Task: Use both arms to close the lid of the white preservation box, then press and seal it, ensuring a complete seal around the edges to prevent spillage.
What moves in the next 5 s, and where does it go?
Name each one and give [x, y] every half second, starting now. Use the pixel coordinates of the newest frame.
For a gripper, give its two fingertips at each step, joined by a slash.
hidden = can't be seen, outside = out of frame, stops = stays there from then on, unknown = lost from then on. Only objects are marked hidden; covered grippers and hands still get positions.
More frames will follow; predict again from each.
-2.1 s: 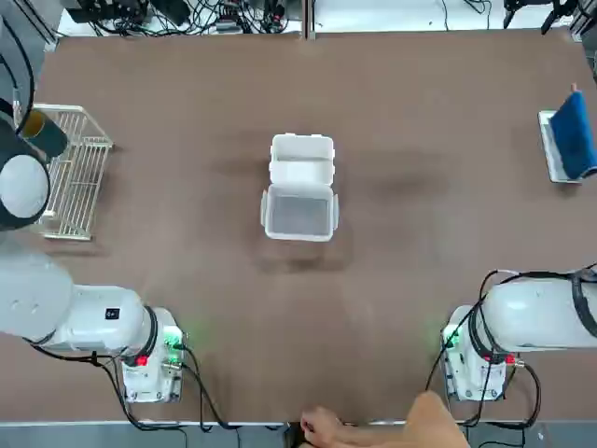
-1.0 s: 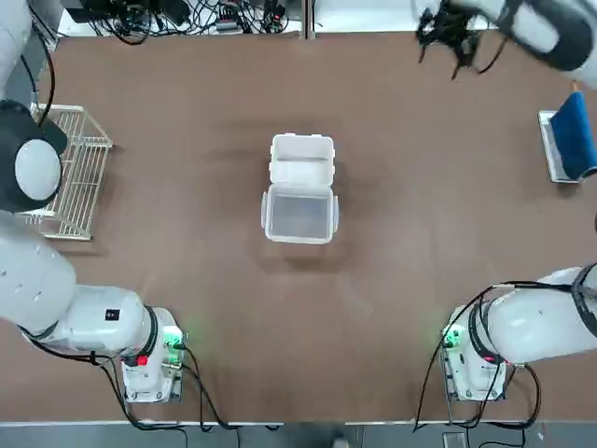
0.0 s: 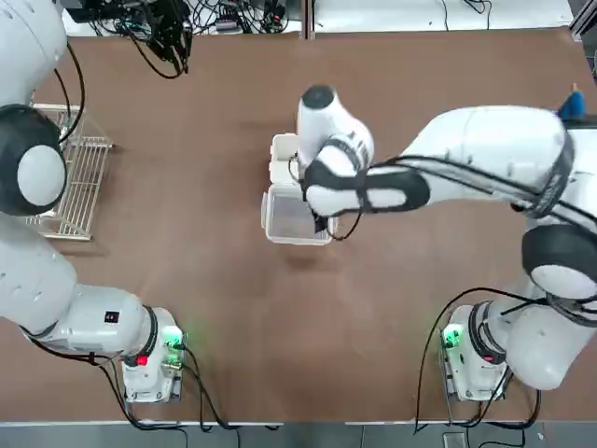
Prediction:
translucent white box lid: [299, 216] [299, 216] [299, 216] [299, 215] [299, 214] [300, 208] [300, 195] [300, 178] [302, 159] [302, 151] [302, 151]
left gripper: [179, 72]/[187, 72] [188, 88]/[192, 88] [189, 89]/[193, 89] [189, 87]/[193, 87] [187, 85]/[191, 85] [185, 82]/[189, 82] [183, 79]/[187, 79] [180, 78]/[183, 78] [180, 76]/[184, 76] [183, 76]/[187, 76] [187, 78]/[191, 78]
right gripper: [309, 210]/[316, 233] [299, 238]/[302, 257] [298, 242]/[299, 250] [300, 240]/[301, 247] [301, 237]/[302, 242] [300, 227]/[302, 231] [299, 202]/[302, 206] [299, 171]/[302, 173] [302, 138]/[304, 140] [307, 127]/[310, 129] [310, 123]/[313, 125]

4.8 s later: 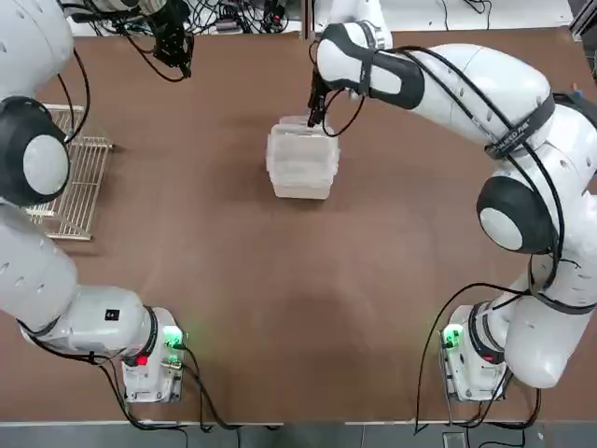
left gripper: [186, 77]/[189, 77] [190, 78]/[194, 78] [224, 94]/[227, 94] [247, 119]/[251, 118] [257, 139]/[261, 138] [259, 149]/[263, 148] [262, 154]/[266, 153] stops
right gripper: [309, 125]/[312, 127] [311, 120]/[314, 122] [300, 136]/[304, 138] [292, 143]/[296, 145] [288, 145]/[292, 147] stops

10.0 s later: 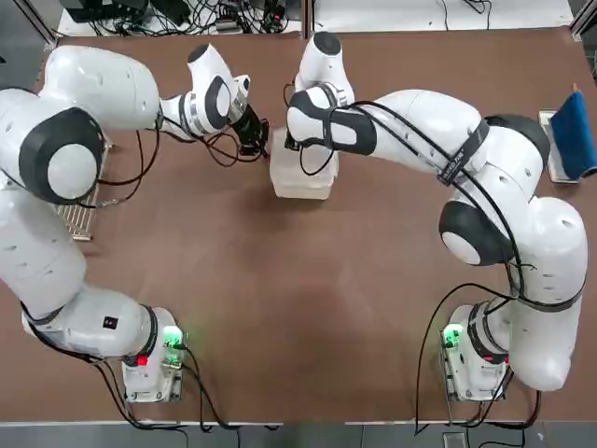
left gripper: [265, 158]/[269, 157] [255, 139]/[258, 138] [259, 116]/[263, 114] [266, 118]/[270, 117] [283, 120]/[287, 119] [309, 123]/[312, 122] [320, 129]/[324, 128] stops
right gripper: [285, 147]/[289, 148] [285, 147]/[289, 148] [285, 147]/[289, 148] [303, 137]/[306, 138] [331, 139]/[335, 140] [354, 157]/[357, 158] [344, 158]/[348, 159] [338, 161]/[341, 163] [337, 165]/[340, 166] stops

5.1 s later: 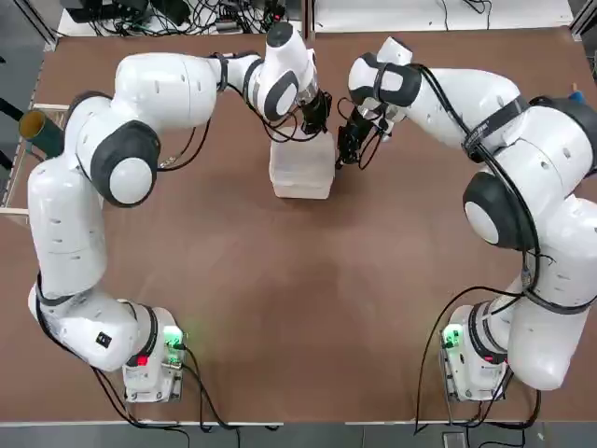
left gripper: [323, 133]/[326, 132] [323, 132]/[326, 131] [317, 122]/[320, 121] [296, 109]/[299, 108] [277, 124]/[281, 124] [278, 138]/[282, 138] [280, 148]/[284, 148] stops
right gripper: [336, 167]/[340, 169] [334, 167]/[338, 169] [336, 150]/[340, 152] [341, 107]/[344, 109] [332, 98]/[335, 100] [317, 108]/[320, 110] [305, 119]/[309, 120] [300, 127]/[304, 129] stops

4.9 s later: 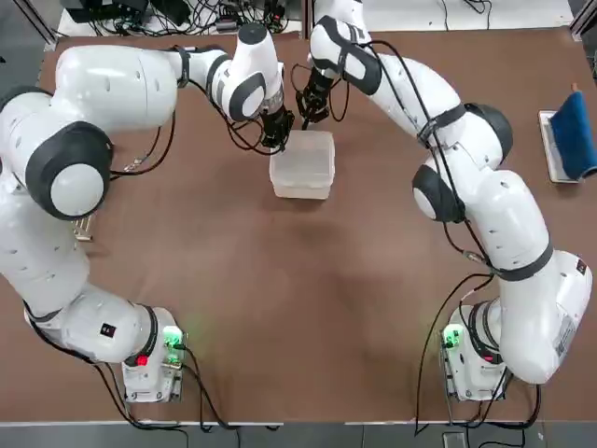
left gripper: [280, 150]/[284, 150] [280, 150]/[284, 150] [280, 150]/[284, 150] [280, 150]/[284, 150] [280, 150]/[284, 150] [280, 149]/[284, 149] [269, 126]/[274, 125] [250, 88]/[258, 84] [202, 60]/[225, 47] outside outside
right gripper: [302, 129]/[306, 131] [303, 129]/[307, 131] [302, 129]/[306, 131] [301, 129]/[305, 131] [301, 129]/[305, 131] [301, 130]/[305, 131] [313, 103]/[320, 107] [332, 58]/[345, 67] [376, 11]/[405, 24] outside outside

